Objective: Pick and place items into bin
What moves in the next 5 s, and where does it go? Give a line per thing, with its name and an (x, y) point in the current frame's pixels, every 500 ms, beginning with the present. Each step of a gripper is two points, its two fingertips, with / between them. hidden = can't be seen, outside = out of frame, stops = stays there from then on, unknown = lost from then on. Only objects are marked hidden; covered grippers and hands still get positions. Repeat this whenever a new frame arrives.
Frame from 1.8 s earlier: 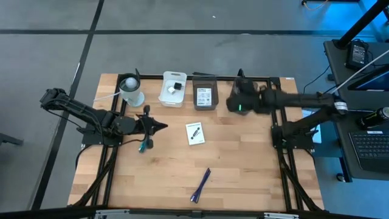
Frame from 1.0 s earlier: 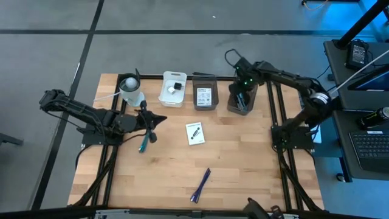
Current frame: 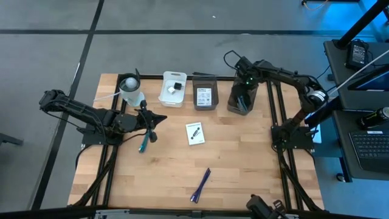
teal bundled cable: (145, 138) (145, 138) (145, 138) (145, 138) (145, 138) (145, 138) (151, 136) (168, 108) (192, 85) (205, 83) (208, 82)
robot's left gripper: (167, 117)/(167, 117) (166, 111)/(166, 111) (165, 105)/(167, 108) (152, 113)/(156, 116) (144, 137)/(149, 139) (141, 144)/(146, 147) (146, 147)/(147, 147) (166, 115)/(166, 115) (194, 91)/(195, 92) (209, 95)/(209, 96) (209, 94)/(209, 95)
robot's right gripper: (243, 91)/(247, 89) (244, 88)/(249, 85) (238, 91)/(243, 89) (235, 92)/(239, 89) (233, 89)/(237, 86) (233, 89)/(237, 86) (233, 89)/(237, 86) (227, 87)/(231, 83) (205, 85)/(205, 80) (202, 88)/(202, 83) (202, 86)/(202, 85)

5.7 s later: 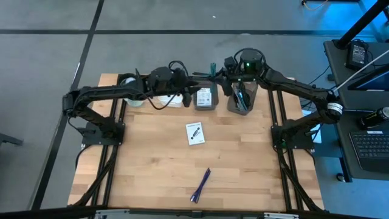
teal bundled cable: (213, 79) (233, 78) (240, 91) (241, 98) (243, 98) stops
robot's left gripper: (199, 83)/(201, 87) (174, 88)/(176, 91) (161, 87)/(163, 89) (157, 82)/(157, 83) (158, 83)/(158, 84) (168, 87)/(168, 88) (191, 103)/(191, 103) (196, 114)/(196, 114) (193, 114)/(194, 115) (188, 125)/(192, 126) (188, 131)/(190, 131)
robot's right gripper: (208, 78)/(208, 78) (229, 75)/(229, 75) (238, 89)/(239, 89) (246, 90)/(248, 91) (245, 90)/(250, 91) (246, 88)/(249, 87) (235, 109)/(235, 109) (229, 119)/(229, 119) (218, 125)/(218, 125) (210, 128)/(210, 128) (209, 131)/(209, 130)

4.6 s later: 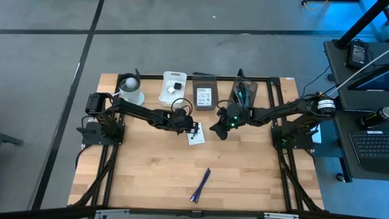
robot's left gripper: (188, 127)/(192, 127) (188, 131)/(190, 131) (191, 130)/(193, 130) (190, 126)/(192, 126) (187, 124)/(190, 124) (185, 125)/(187, 125) (187, 131)/(189, 131) (186, 132)/(189, 132) (186, 133)/(188, 133) (188, 132)/(190, 132) (185, 134)/(187, 134)
robot's right gripper: (210, 129)/(210, 129) (209, 131)/(209, 130) (209, 131)/(209, 130) (209, 131)/(209, 130) (209, 131)/(210, 131) (210, 131)/(210, 131) (210, 130)/(210, 130) (207, 135)/(209, 133) (203, 133)/(205, 131) stops

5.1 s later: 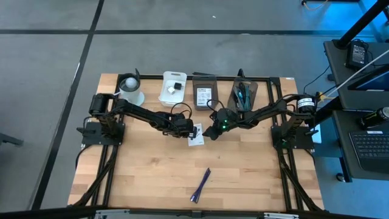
white instruction booklet: (195, 134) (196, 134) (195, 134) (194, 134) (194, 134) (194, 123) (195, 104) (198, 92) (204, 90) (205, 89) (203, 92)
robot's left gripper: (185, 134)/(188, 134) (186, 134)/(188, 134) (186, 134)/(188, 135) (184, 134)/(187, 135) (185, 135)/(188, 135) (185, 133)/(188, 133) (178, 109)/(180, 111) (165, 103)/(166, 105) stops
robot's right gripper: (203, 135)/(205, 133) (203, 135)/(205, 133) (204, 136)/(206, 134) (202, 136)/(204, 134) (197, 139)/(199, 137) (198, 138)/(198, 138) (197, 121)/(197, 121) (204, 89)/(205, 89) (210, 88)/(211, 88) (207, 91)/(208, 92) (206, 92)/(208, 92)

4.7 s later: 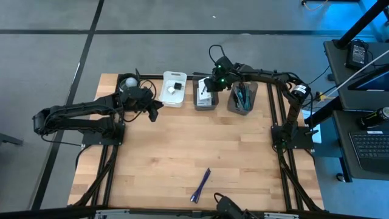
robot's left gripper: (163, 103)/(164, 105) (164, 102)/(165, 104) (164, 102)/(165, 104) (166, 99)/(167, 100) (167, 96)/(168, 98) (169, 107)/(169, 109) (165, 123)/(165, 123) (156, 130)/(156, 130) (152, 131)/(152, 131) stops
robot's right gripper: (207, 91)/(208, 92) (206, 92)/(209, 92) (211, 83)/(215, 83) (216, 101)/(218, 98) (222, 128)/(222, 124) (214, 134)/(212, 129) (213, 137)/(212, 131) (211, 148)/(210, 142) (211, 149)/(210, 143) (211, 159)/(209, 153) (206, 180)/(201, 172)

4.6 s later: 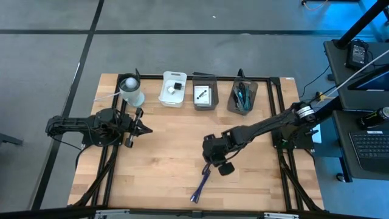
purple bundled cable: (201, 186) (201, 186) (201, 186) (215, 169) (225, 149) (232, 126) (238, 103) (239, 98) stops
robot's right gripper: (212, 164)/(209, 158) (206, 183)/(200, 174) (207, 184)/(202, 179) (213, 173)/(213, 173) (231, 147)/(231, 147) (245, 97)/(245, 97) (240, 97)/(240, 97) (241, 96)/(243, 96) (242, 97)/(245, 97) (241, 93)/(246, 93) (242, 115)/(242, 115)

